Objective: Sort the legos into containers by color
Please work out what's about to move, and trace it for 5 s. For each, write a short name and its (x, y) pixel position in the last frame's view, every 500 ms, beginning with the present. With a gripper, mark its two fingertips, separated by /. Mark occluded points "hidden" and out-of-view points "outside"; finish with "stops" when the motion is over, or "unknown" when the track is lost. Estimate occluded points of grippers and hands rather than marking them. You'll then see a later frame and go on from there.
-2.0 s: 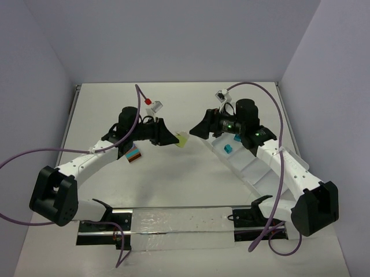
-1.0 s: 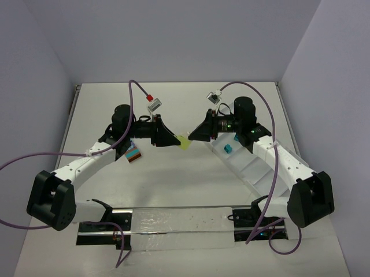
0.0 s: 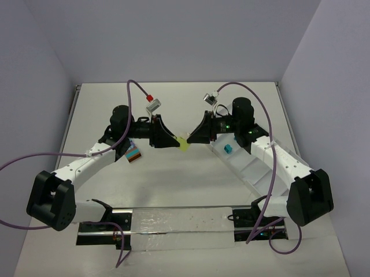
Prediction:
small white lego brick: (188, 136) (202, 122) (226, 118) hidden hidden (266, 163) hidden hidden hidden hidden hidden
lime green lego brick: (179, 141) (178, 145) (175, 137) (170, 135) (168, 135) (170, 136) (175, 138) (177, 139) stops
lime green lego brick: (182, 144) (182, 146) (178, 138) (173, 135) (171, 136) (173, 136) (178, 139) (182, 140) (182, 141) stops
lime green lego brick: (186, 144) (185, 147) (181, 138) (176, 135) (173, 136) (176, 136) (182, 139) (186, 140) (186, 141) stops
robot's left gripper: (180, 141)/(180, 144) (178, 145)/(179, 147) (174, 134)/(177, 135) (166, 133)/(170, 133) (165, 135)/(170, 134) (164, 134)/(169, 134) (176, 136)/(179, 136) (177, 136)/(178, 139) (177, 138)/(178, 140) (179, 141)/(179, 143) (179, 141)/(179, 144)
robot's right gripper: (187, 139)/(188, 137) (196, 126)/(200, 126) (251, 136)/(257, 141) (266, 152)/(270, 158) (269, 156)/(274, 162) (267, 152)/(275, 162) (214, 133)/(225, 135) (195, 142)/(199, 138) (193, 144)/(195, 138) (185, 143)/(186, 140) (183, 142)/(184, 140)

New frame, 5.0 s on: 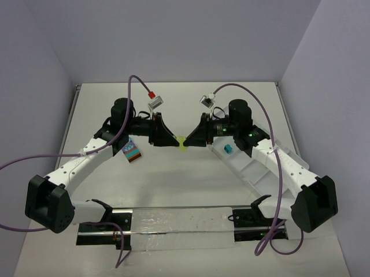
lime green lego brick: (177, 141) (175, 143) hidden hidden (243, 151) (246, 157) stops
lime green lego brick: (182, 143) (197, 125) (226, 122) (262, 128) (276, 132) (277, 133) (257, 131) (227, 132) (215, 133) (212, 135) (211, 135)
lime green lego brick: (186, 143) (201, 125) (229, 122) (265, 128) (279, 132) (280, 134) (260, 132) (231, 132) (219, 133) (216, 135) (215, 135)
robot's left gripper: (179, 141)/(179, 143) (178, 144)/(179, 146) (188, 143)/(191, 144) (228, 149)/(233, 149) (246, 147)/(251, 148) (239, 149)/(252, 152) (189, 138)/(204, 140) (191, 138)/(196, 143) (203, 136)/(204, 138) (213, 138)/(211, 140) (212, 139)/(211, 140)
robot's right gripper: (184, 142)/(185, 139) (201, 122)/(205, 121) (231, 121)/(237, 123) (266, 129)/(272, 134) (277, 133)/(283, 139) (277, 133)/(283, 139) (256, 131)/(262, 135) (223, 131)/(228, 132) (217, 133)/(220, 132) (213, 136)/(216, 135) (213, 135)/(215, 134)

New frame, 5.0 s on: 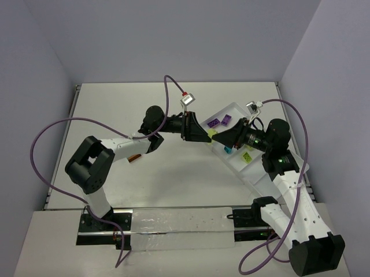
lime green lego brick: (211, 135) (215, 141) (231, 143) (237, 148) (242, 152) (240, 158) (238, 161) (235, 158) stops
lime green lego brick: (215, 135) (230, 125) hidden hidden (257, 144) stops
rounded teal printed lego: hidden hidden hidden hidden (125, 141) (125, 141) (125, 141) hidden hidden (125, 141) (142, 140)
rounded purple printed lego: hidden hidden hidden hidden (128, 147) (128, 147) (128, 147) (128, 147) (128, 147) (128, 147) (143, 145)
brown and teal lego stack: (133, 155) (133, 155) hidden hidden hidden hidden hidden (133, 155) (133, 155) (133, 155) (144, 154)
robot's left gripper: (212, 139)/(212, 140) (213, 141)/(214, 141) (233, 142)/(236, 143) (238, 149)/(242, 149) (240, 151)/(245, 152) (239, 152)/(246, 154) (232, 152)/(245, 156) (140, 144)/(158, 137) (117, 150)/(133, 139) (119, 148)/(134, 138) (129, 144)/(145, 138)
robot's right gripper: (213, 135)/(215, 134) (243, 130)/(249, 133) (257, 141)/(263, 146) (259, 142)/(264, 146) (256, 135)/(266, 145) (263, 122)/(274, 133) (262, 121)/(273, 132) (257, 120)/(268, 130) (252, 121)/(263, 131) (250, 121)/(261, 131) (248, 122)/(259, 131)

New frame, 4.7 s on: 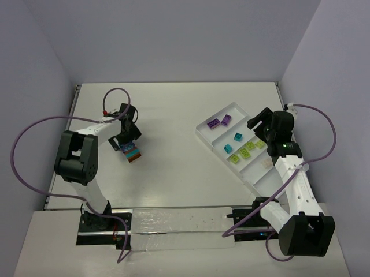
rounded teal printed lego: (125, 141) (153, 139) (177, 145) hidden hidden (177, 145) (177, 145) hidden hidden hidden (177, 129)
rounded purple printed lego: (128, 147) (152, 144) (175, 151) (175, 151) hidden hidden hidden hidden hidden hidden (175, 138)
brown and teal lego stack: (133, 155) (151, 154) (171, 159) (171, 159) (171, 159) (171, 159) (171, 159) (171, 159) (169, 160) (171, 152) (172, 147)
robot's left gripper: (120, 149)/(134, 140) (147, 142)/(163, 138) (170, 146)/(188, 148) (165, 141)/(183, 143) (164, 153)/(181, 156) (163, 154)/(180, 158) (165, 155)/(181, 160) (165, 157)/(179, 161) (163, 157)/(176, 160) (164, 144)/(178, 146) (164, 145)/(178, 148)
robot's right gripper: (249, 121)/(260, 131) (247, 122)/(258, 131) (247, 122)/(258, 131) (232, 123)/(245, 130) (232, 123)/(245, 130) (232, 123)/(245, 130) (232, 123)/(245, 130) (232, 123)/(245, 130) (228, 121)/(241, 127) (194, 125)/(207, 128) (180, 128)/(191, 130)

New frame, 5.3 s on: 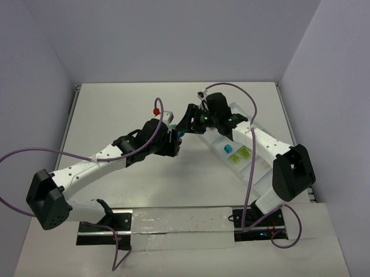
rounded teal printed lego: (177, 130) (176, 128) (184, 123) (197, 119) (204, 120) (199, 122) (188, 123) (185, 124) (187, 124) (212, 123) (237, 126)
rounded purple printed lego: (175, 138) (174, 137) (179, 132) (192, 126) (200, 127) (194, 131) (184, 133) (183, 135) (184, 136) (182, 140) (183, 143)
brown and teal lego stack: (172, 148) (172, 147) (170, 148) (158, 151) (150, 153) stops
robot's left gripper: (165, 146)/(178, 149) (163, 145)/(177, 147) (163, 147)/(176, 149) (148, 147)/(162, 146) (140, 146)/(159, 143) (156, 127)/(171, 125) (174, 135)/(182, 137) (182, 137)/(185, 138) (183, 136)/(184, 137) (177, 146)/(180, 146) (183, 143)/(187, 143)
robot's right gripper: (176, 128)/(184, 131) (176, 127)/(181, 128) (186, 119)/(190, 122) (203, 115)/(208, 118) (208, 120)/(214, 122) (199, 120)/(204, 122) (191, 122)/(194, 123) (188, 123)/(191, 125) (188, 122)/(191, 123) (221, 113)/(226, 116) (237, 130)/(243, 133)

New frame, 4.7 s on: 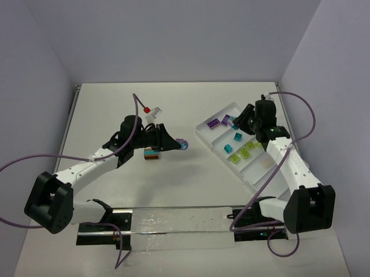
rounded teal printed lego: (234, 122) (241, 130) (246, 128) (244, 130) (244, 131) (244, 131) (244, 131) (244, 131) (243, 132) hidden hidden
rounded purple printed lego: (180, 144) (186, 143) (187, 143) (187, 142) (194, 140) (208, 138) (221, 134) (214, 128) (214, 133) hidden hidden
robot's left gripper: (178, 146)/(181, 145) (184, 144)/(187, 144) (184, 145)/(188, 145) (183, 144)/(187, 144) (189, 141)/(194, 142) (202, 140)/(206, 140) (216, 139)/(221, 139) (211, 124)/(217, 124) (195, 129)/(212, 130) (142, 142)/(159, 135) (139, 153)/(157, 148)
robot's right gripper: (234, 121)/(240, 125) (240, 130)/(246, 133) (247, 125)/(253, 128) (244, 123)/(252, 128) (242, 116)/(253, 122) (241, 122)/(253, 128) (245, 122)/(257, 129) (250, 121)/(261, 128) (248, 121)/(260, 128) (201, 134)/(215, 135) (192, 132)/(205, 133)

